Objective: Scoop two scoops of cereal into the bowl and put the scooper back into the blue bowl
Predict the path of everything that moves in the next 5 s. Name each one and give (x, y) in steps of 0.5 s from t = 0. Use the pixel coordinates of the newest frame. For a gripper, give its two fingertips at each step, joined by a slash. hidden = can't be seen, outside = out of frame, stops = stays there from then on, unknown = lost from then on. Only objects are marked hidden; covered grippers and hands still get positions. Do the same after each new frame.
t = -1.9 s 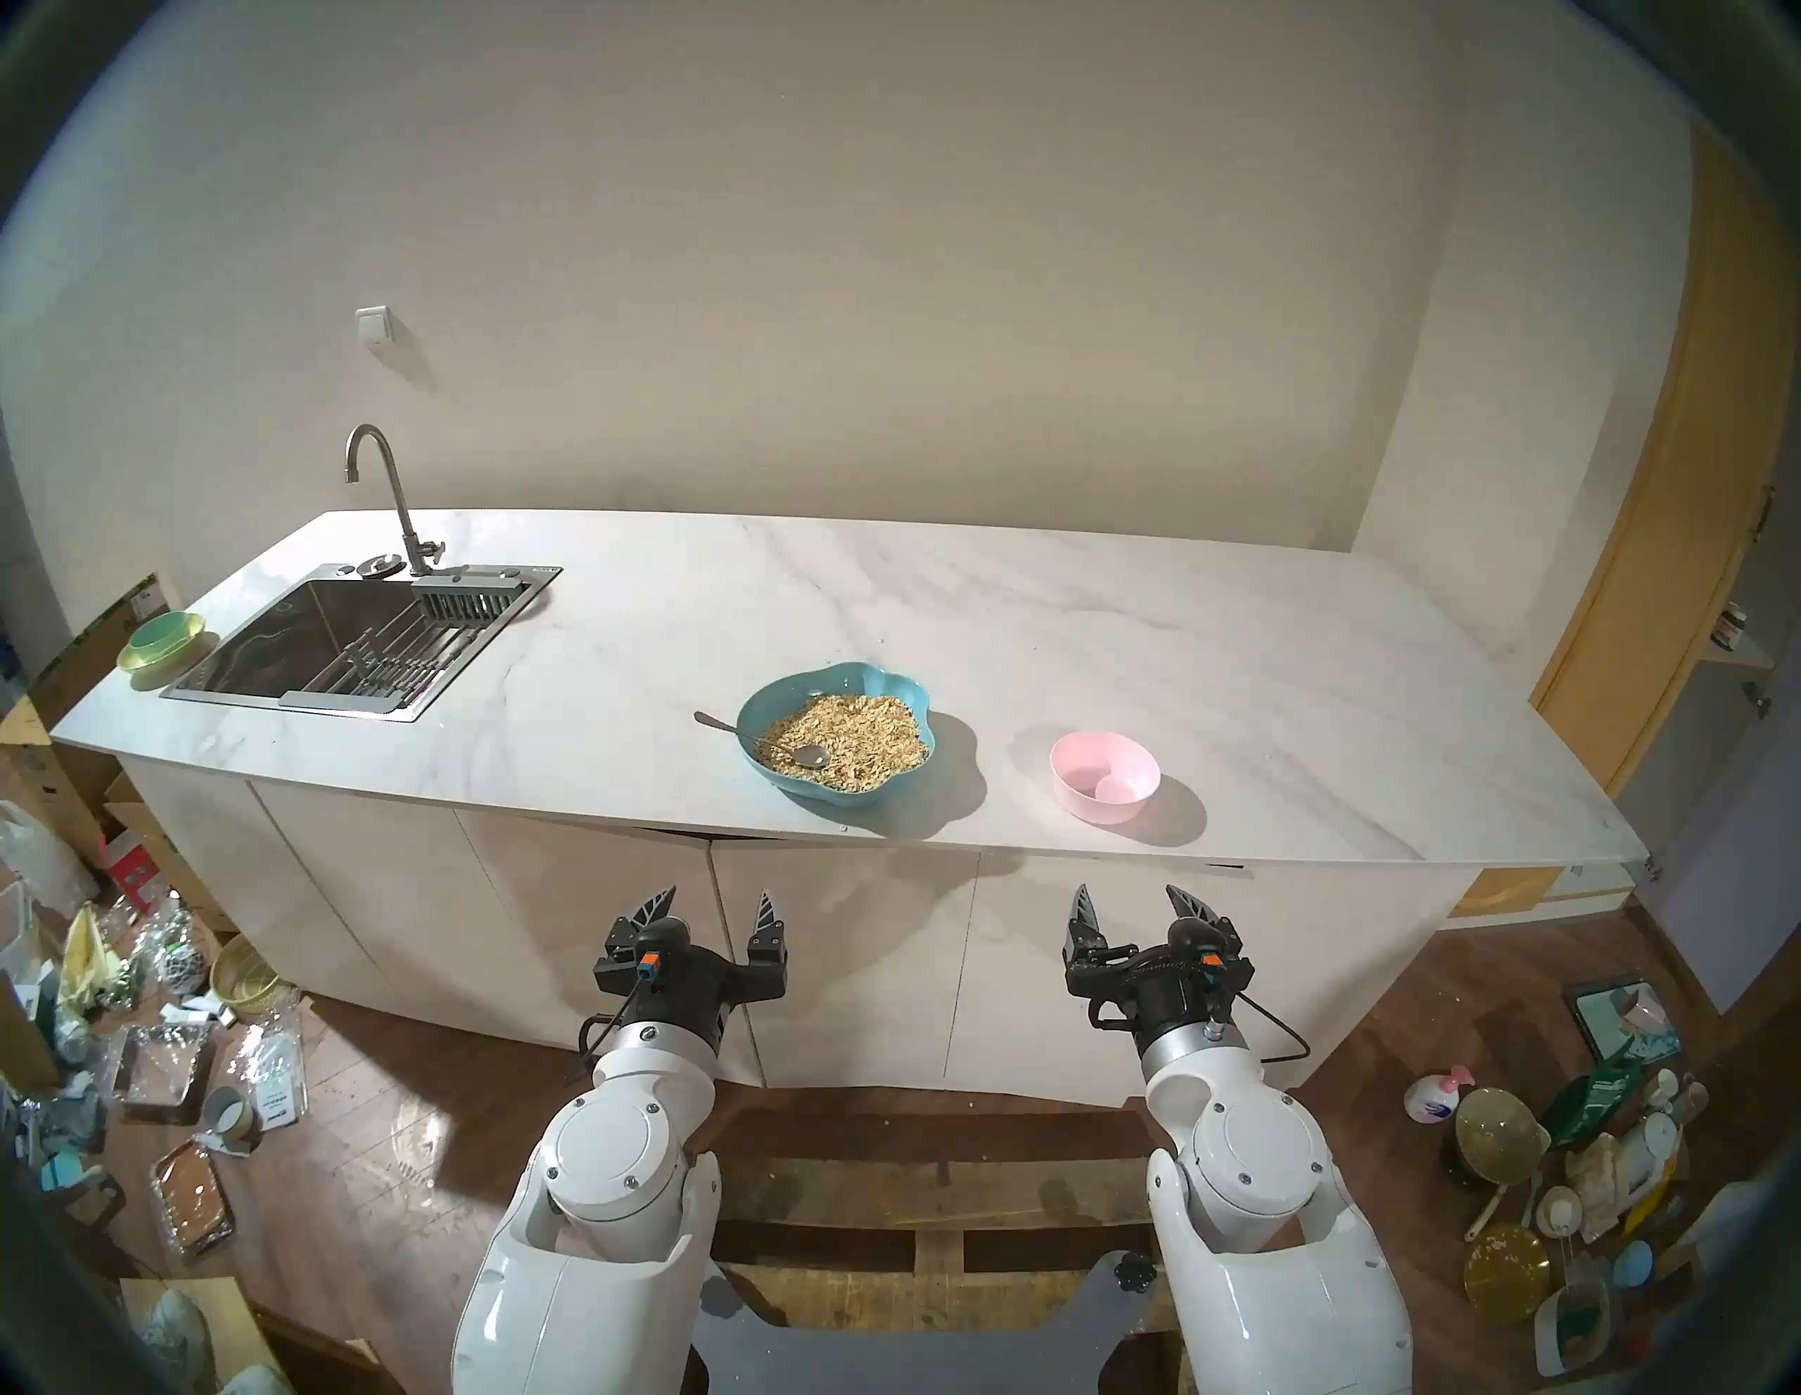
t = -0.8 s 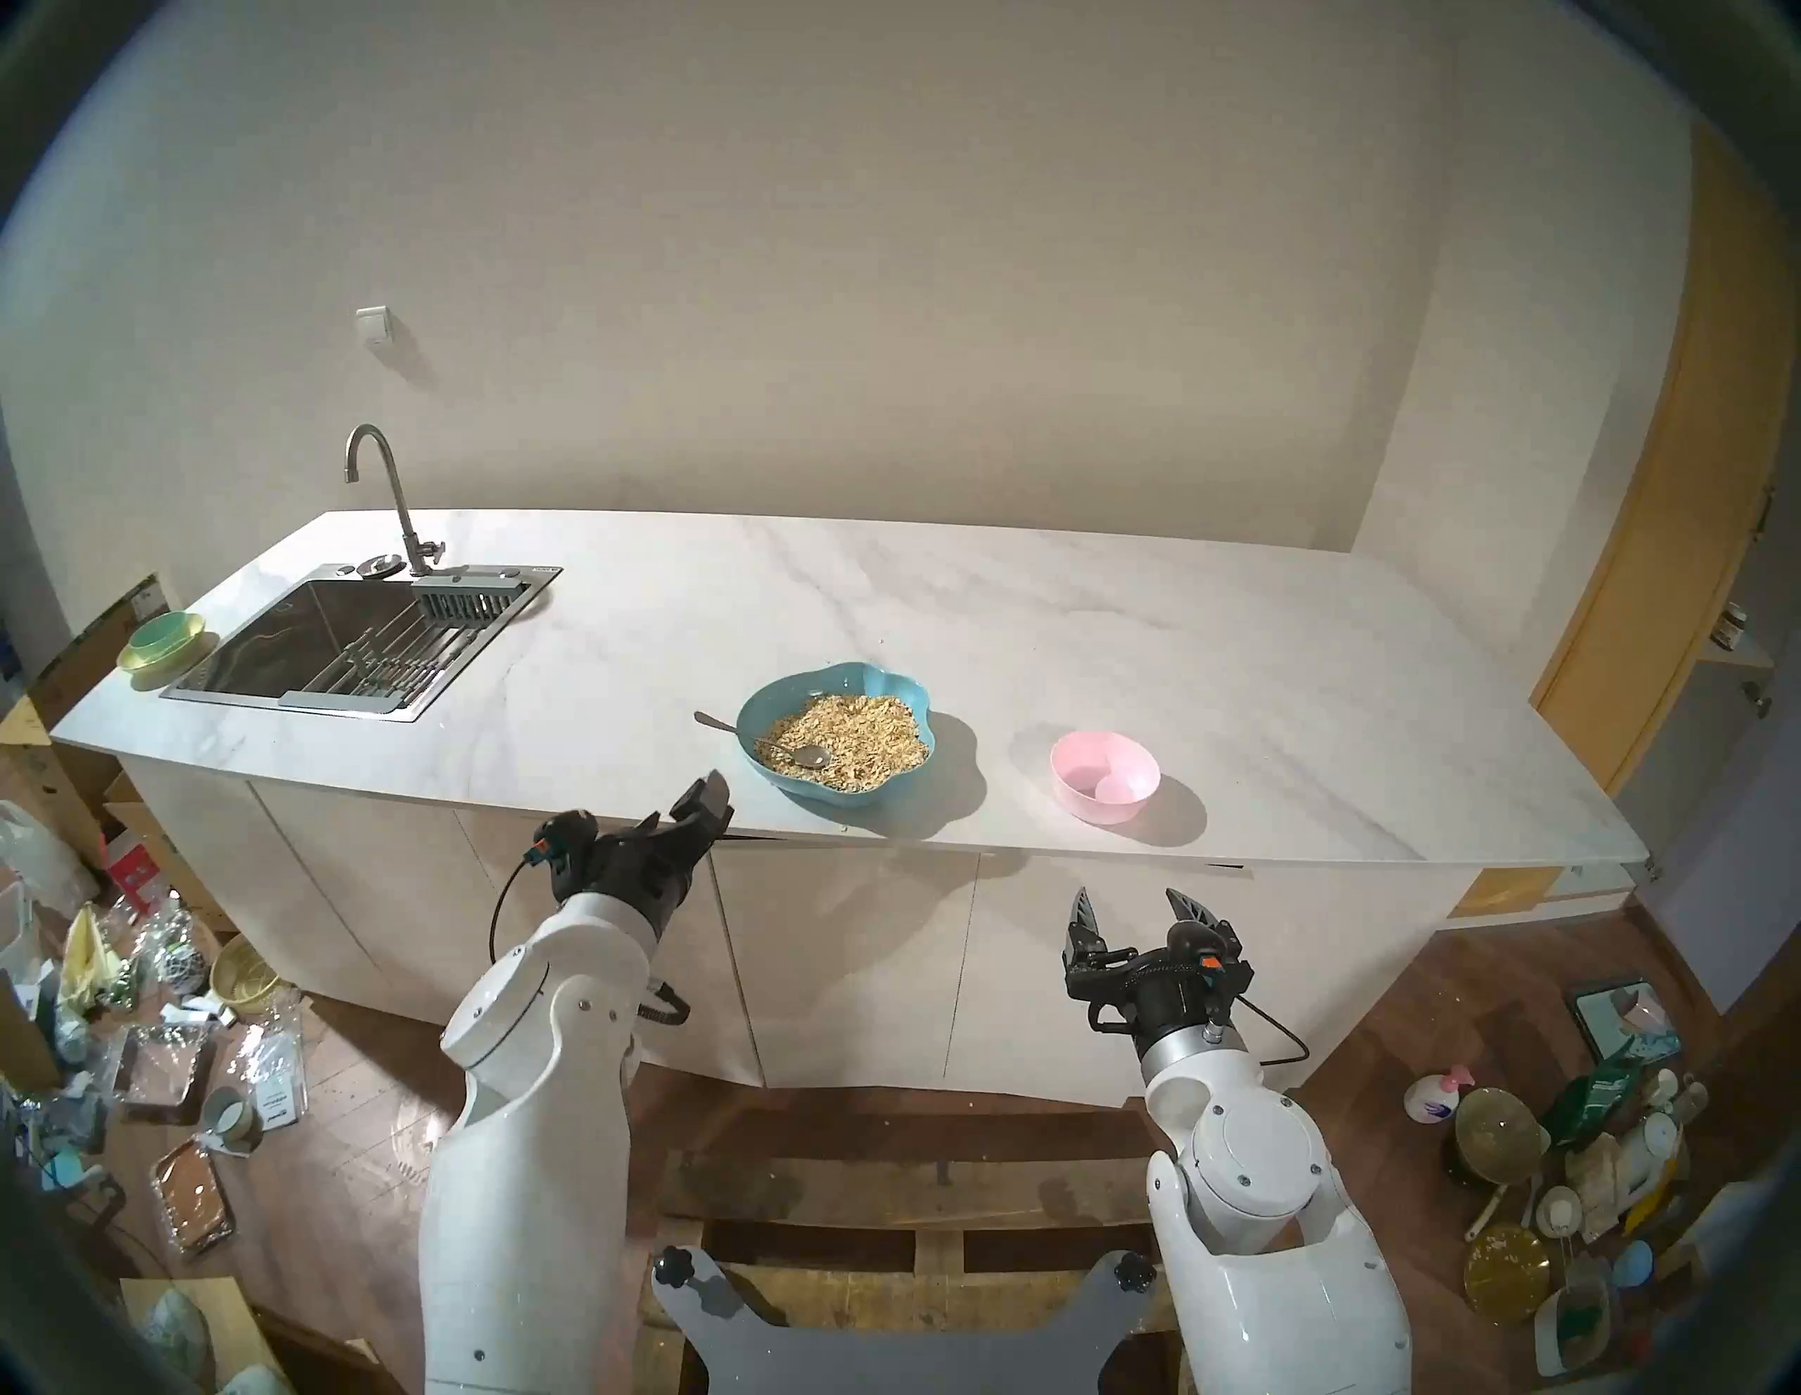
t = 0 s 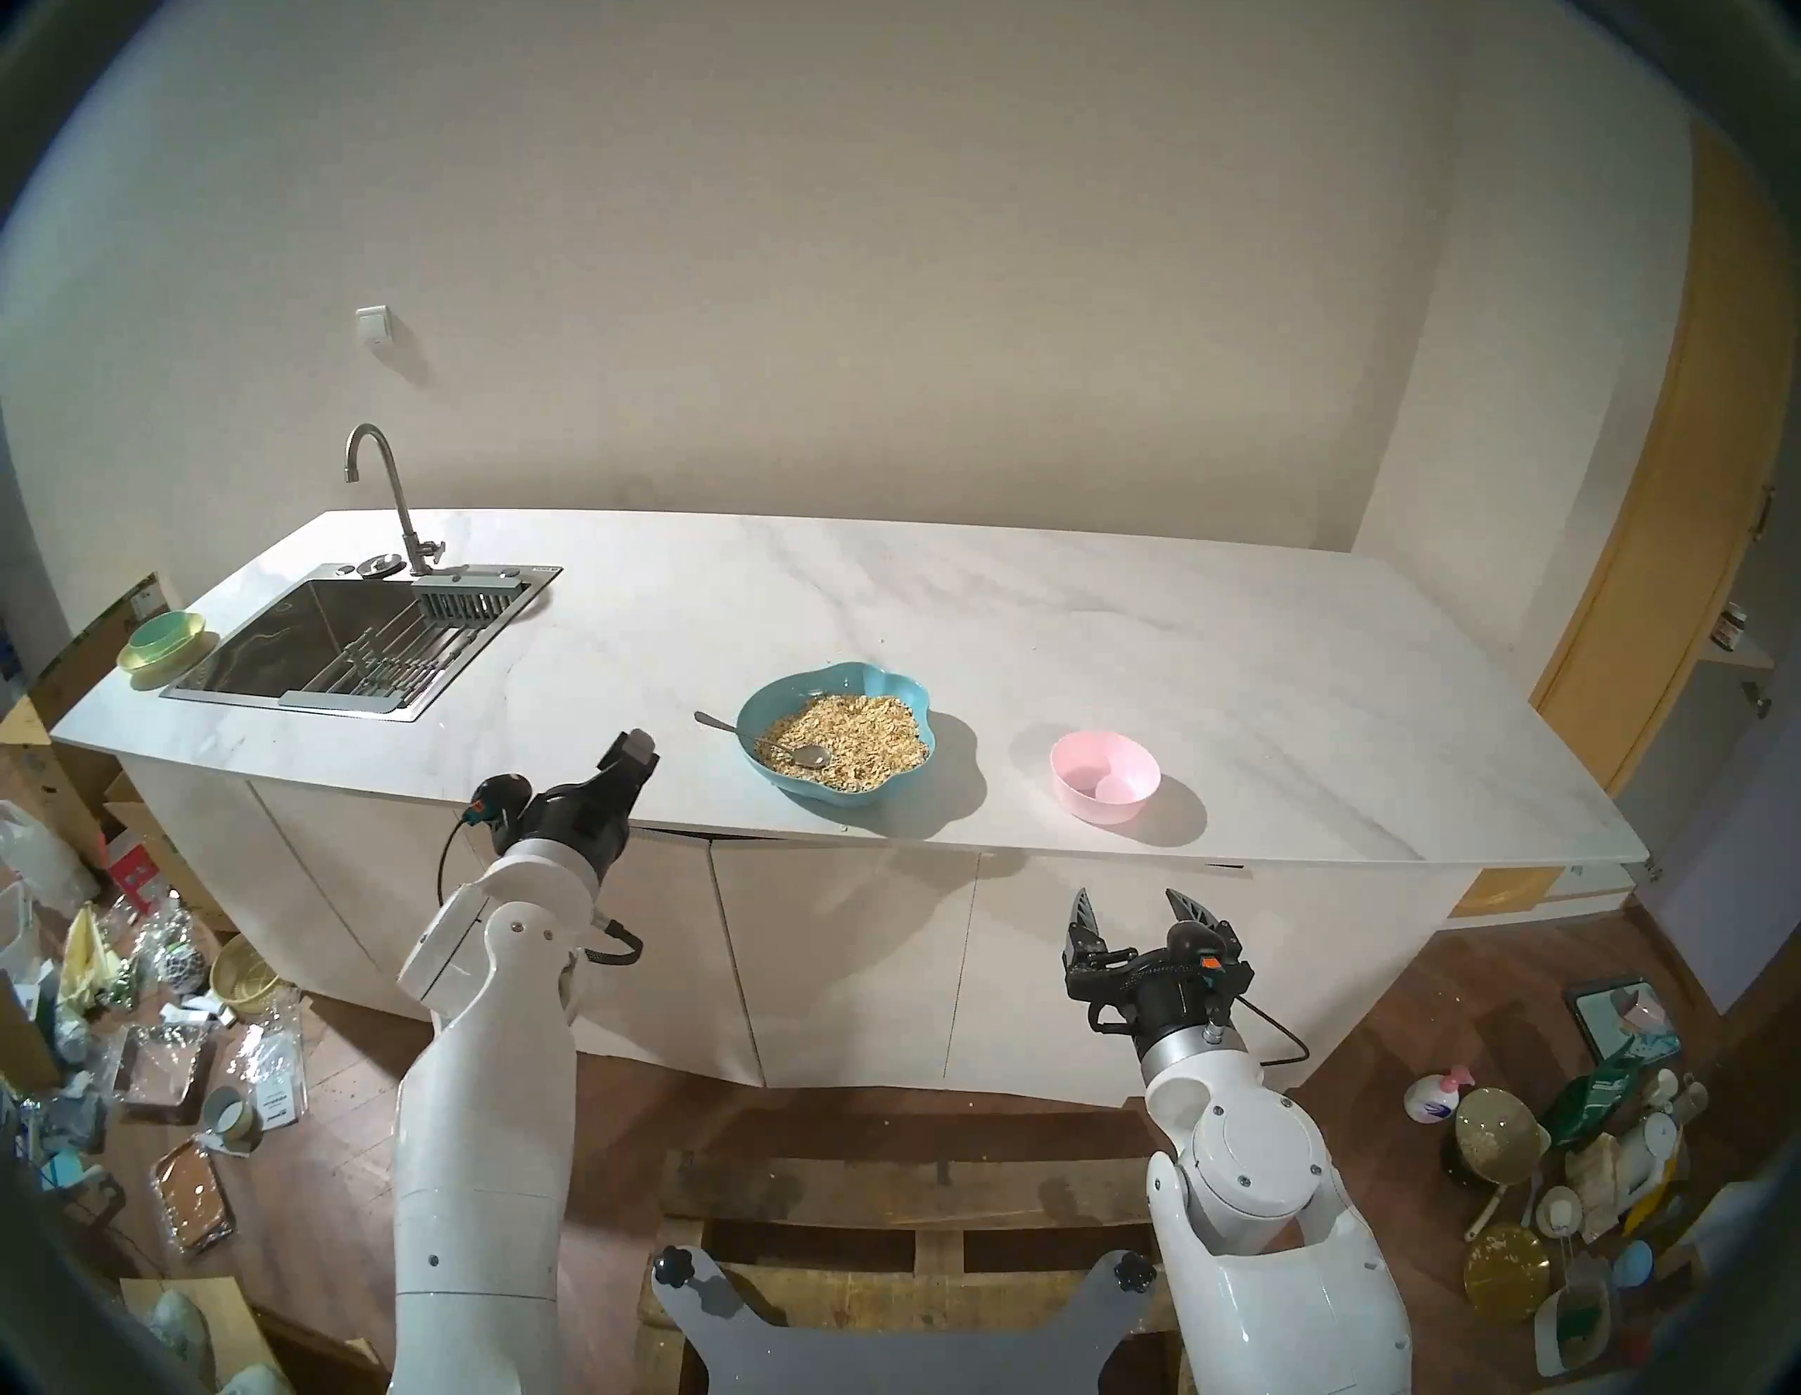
metal spoon: (765, 740) (765, 740) (765, 740) (765, 740) (765, 740) (765, 740) (769, 736) (775, 732) (770, 683) (752, 684) (765, 697)
robot's left gripper: (591, 790)/(636, 737) (611, 735)/(656, 686) (611, 723)/(646, 674) (661, 748)/(689, 704) (675, 721)/(703, 676) (706, 723)/(734, 679) (729, 697)/(732, 693) (732, 692)/(734, 690) (725, 612)/(727, 611) (719, 614)/(721, 614) (740, 634)/(742, 633)

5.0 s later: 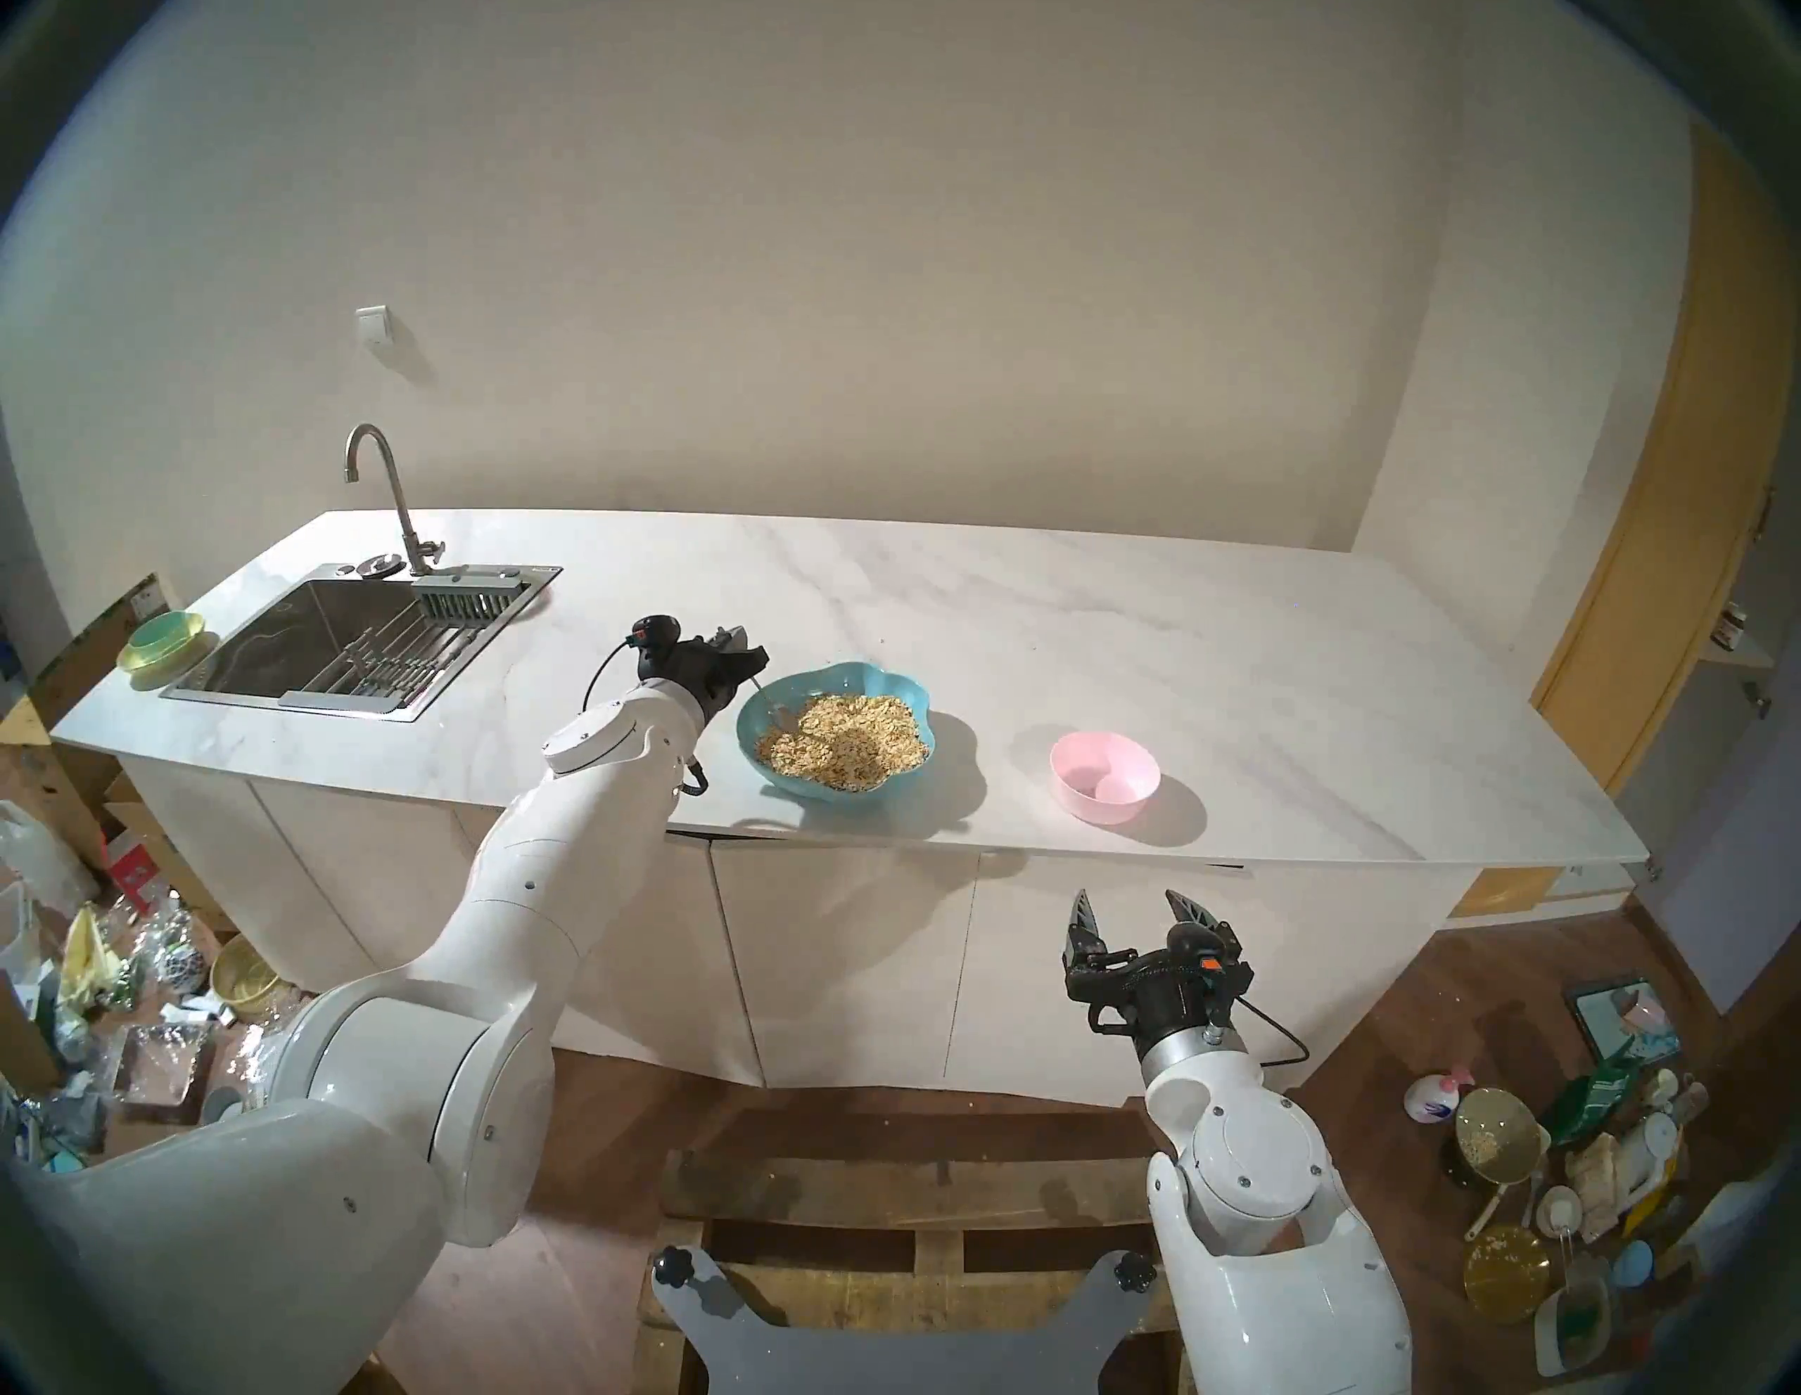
metal spoon: (763, 695) (807, 726) (833, 745) (833, 745) (824, 736) (817, 727) (810, 720) (804, 717) (804, 719) (827, 705) (872, 692)
robot's left gripper: (737, 631)/(739, 631) (788, 667)/(790, 667) (804, 696)/(806, 695) (804, 708)/(806, 706) (798, 698)/(800, 697) (792, 690)/(793, 688) (778, 679)/(780, 677) (780, 676)/(781, 674) (780, 691)/(781, 688) (800, 676)/(801, 673) (835, 662)/(836, 659)

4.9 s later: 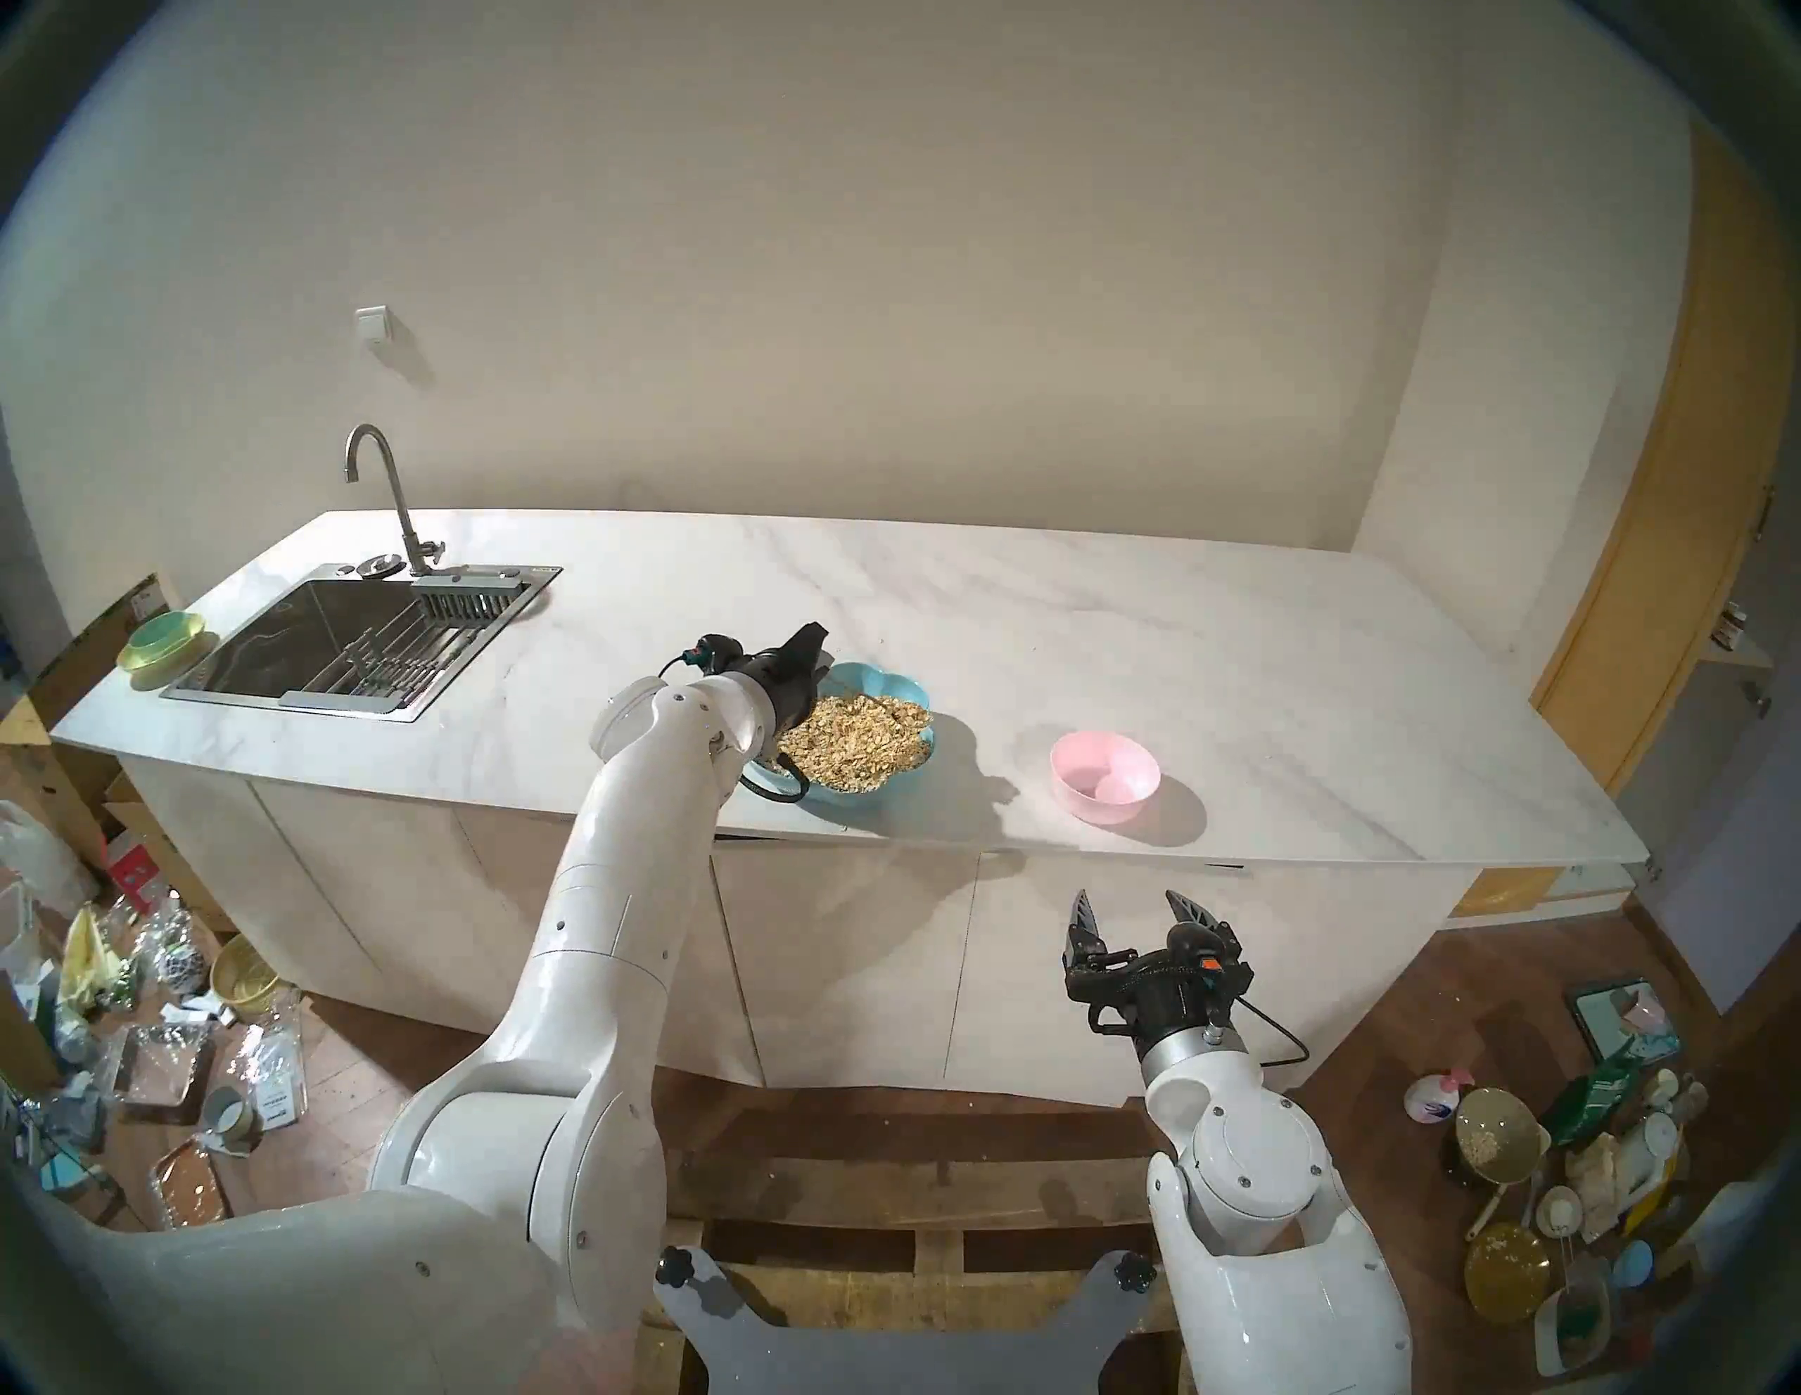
metal spoon: (858, 692) (927, 694) (1000, 700) (1057, 708) (1090, 716) (1041, 710) (1044, 713) (1055, 707) (1060, 695) stops
robot's left gripper: (825, 663)/(827, 661) (888, 660)/(890, 658) (963, 658)/(965, 656) (1022, 675)/(1024, 673) (1062, 663)/(1064, 661) (1015, 645)/(1018, 644) (1024, 652)/(1026, 651) (1040, 646)/(1043, 645) (1065, 636)/(1068, 636) (1060, 613)/(1063, 612) (1015, 644)/(1017, 642)

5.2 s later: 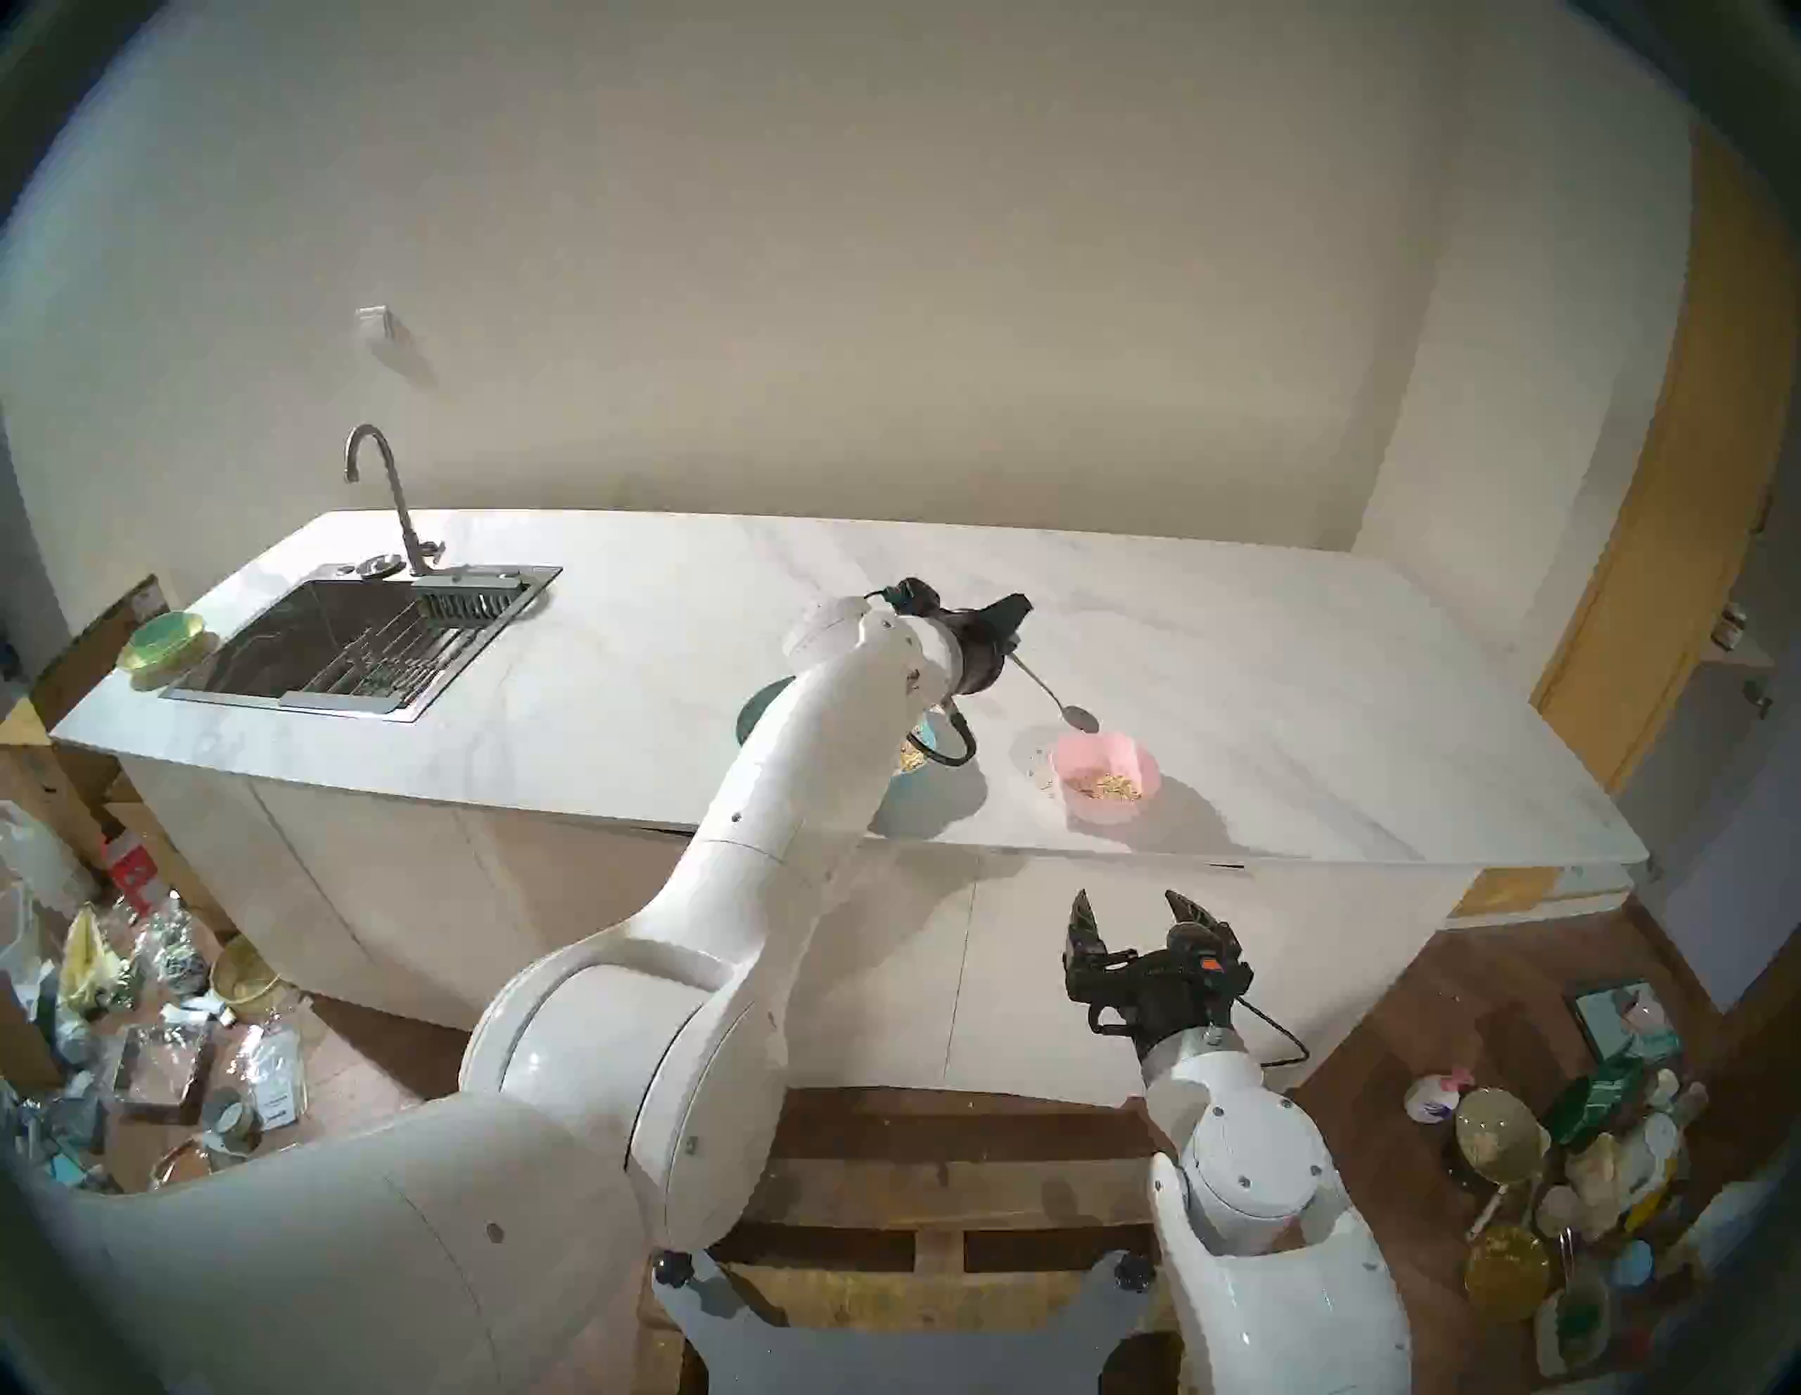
metal spoon: (1047, 692) (884, 622) (799, 652) (703, 675) (720, 695) (753, 697) (767, 692) (767, 695) (764, 706) (763, 714) (772, 722)
robot's left gripper: (1011, 641)/(1013, 639) (843, 571)/(846, 569) (755, 609)/(756, 607) (666, 638)/(667, 636) (681, 659)/(683, 658) (713, 660)/(715, 658) (736, 653)/(738, 651) (713, 642)/(715, 640) (718, 660)/(720, 658) (728, 677)/(730, 676) (732, 683)/(734, 681)

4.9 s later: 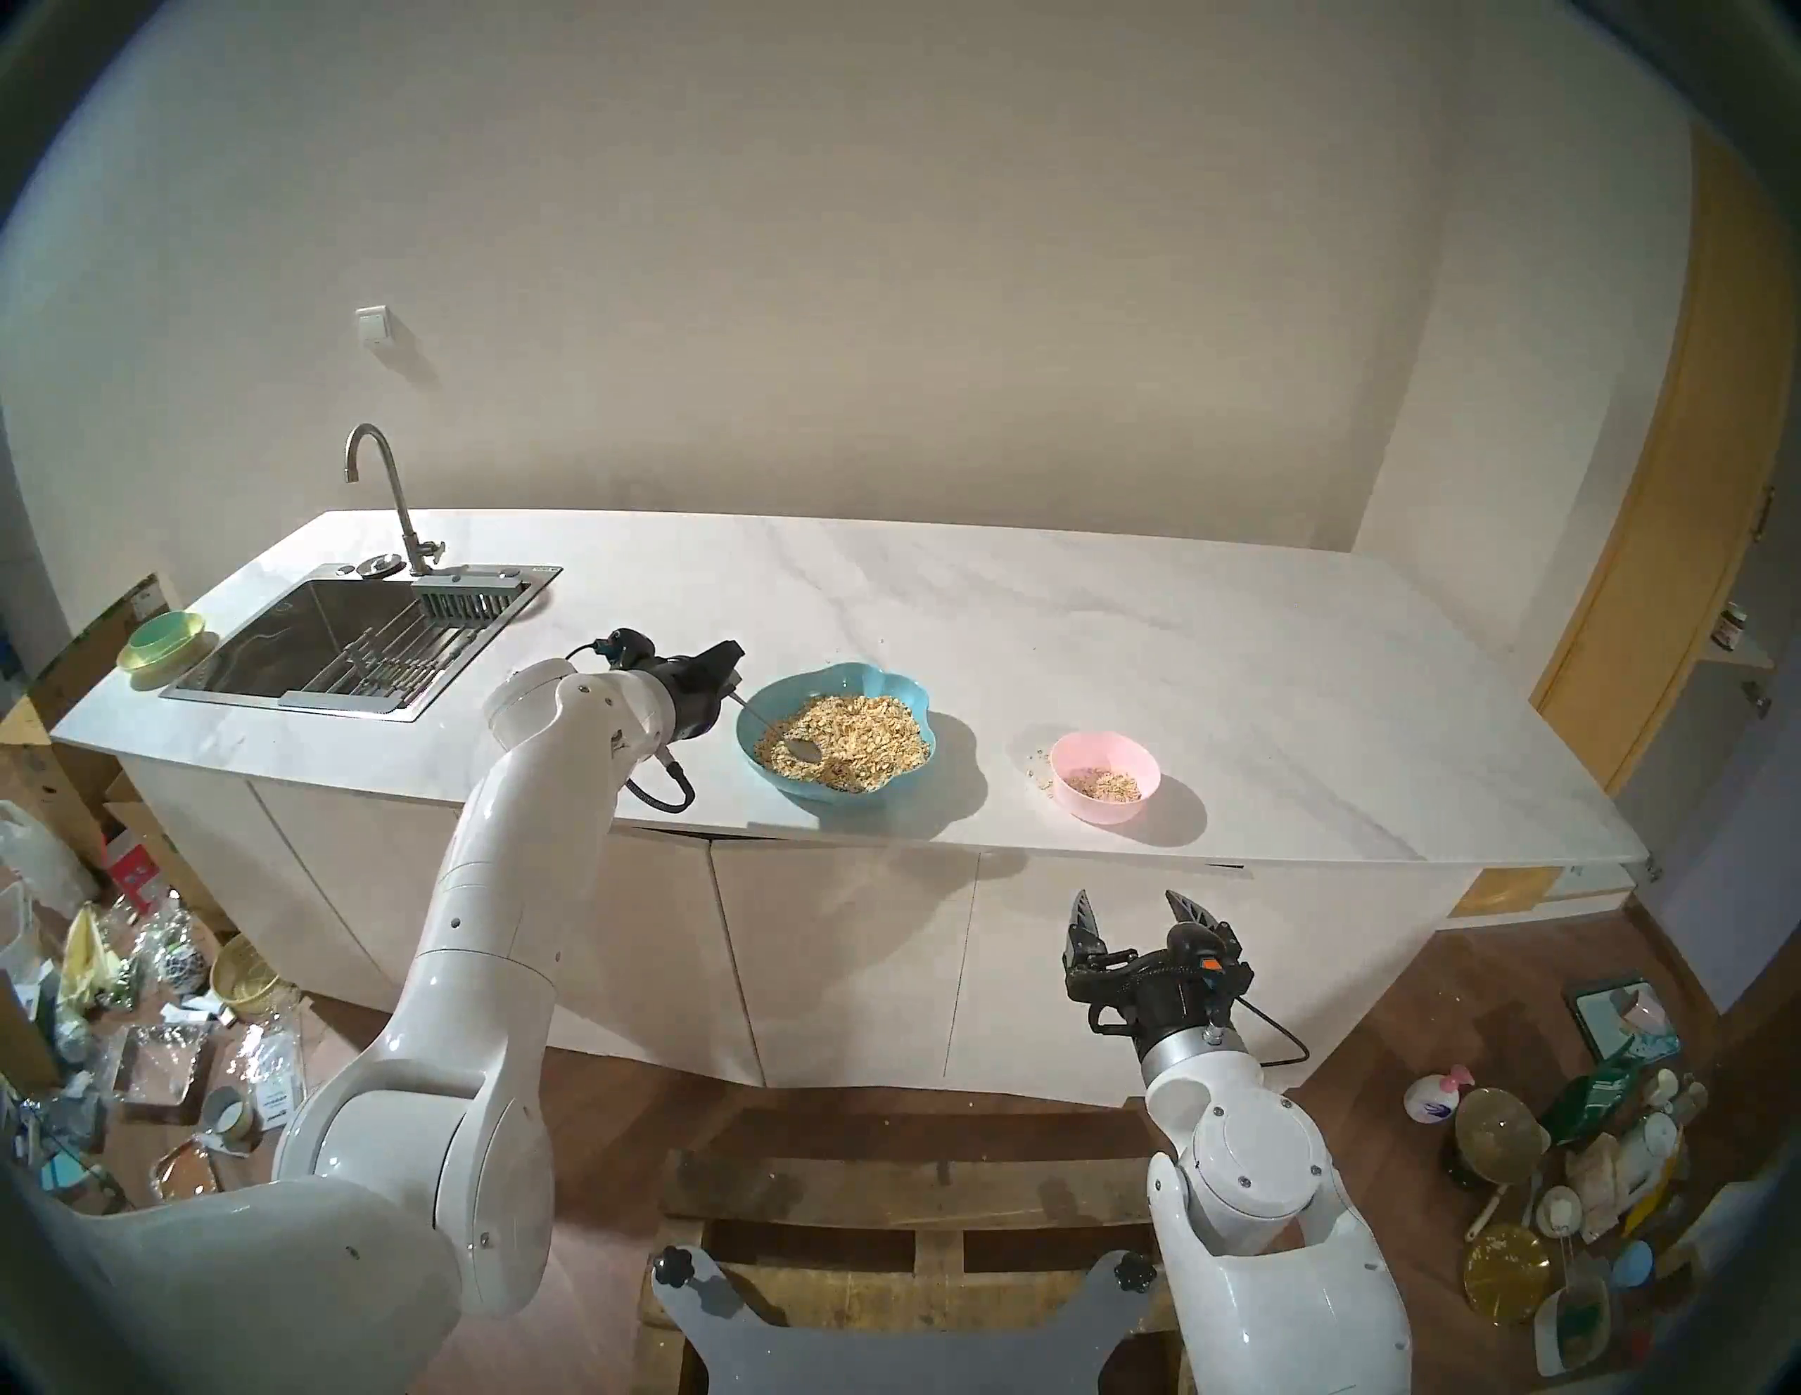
metal spoon: (768, 720) (788, 728) (795, 735) (799, 739) (803, 736) (813, 734) (823, 732) (827, 733) (807, 743) stops
robot's left gripper: (731, 682)/(733, 680) (747, 691)/(748, 689) (759, 703)/(761, 701) (761, 707)/(763, 706) (763, 702)/(765, 700) (769, 676)/(772, 674) (787, 690)/(790, 688) (797, 695)/(799, 693) (774, 710)/(775, 708) stops

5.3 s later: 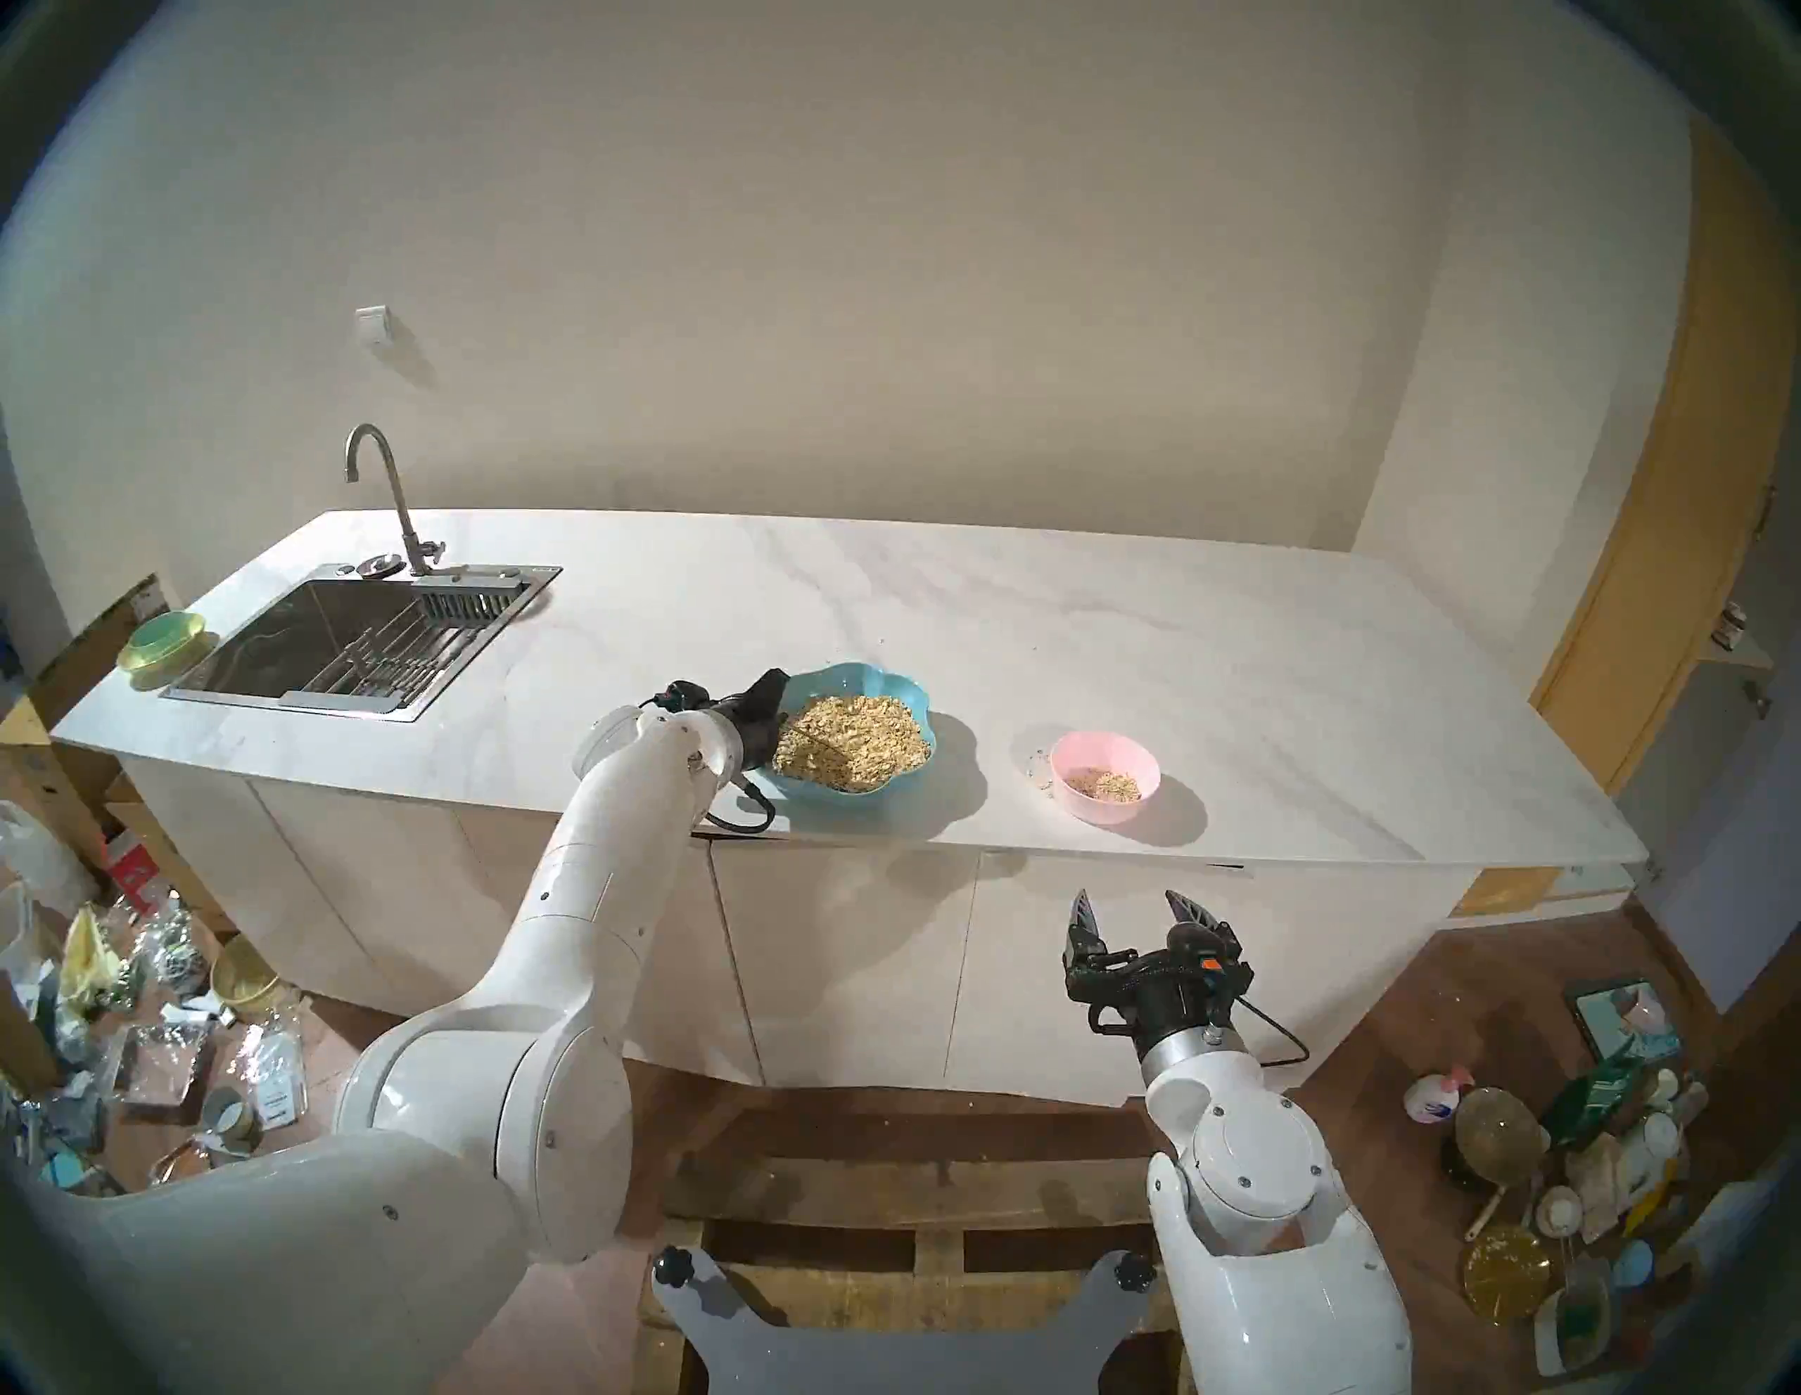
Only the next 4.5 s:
metal spoon: (810, 737) (813, 727) (812, 707) (805, 692) (823, 687) (864, 686) (918, 687) (981, 691) (1037, 701) (1064, 712)
robot's left gripper: (782, 717)/(783, 715) (787, 712)/(788, 710) (785, 676)/(786, 674) (776, 673)/(777, 670) (793, 670)/(794, 668) (824, 660)/(825, 658) (873, 655)/(874, 653) (946, 651)/(947, 649) (995, 659)/(997, 657) (1039, 658)/(1042, 656)

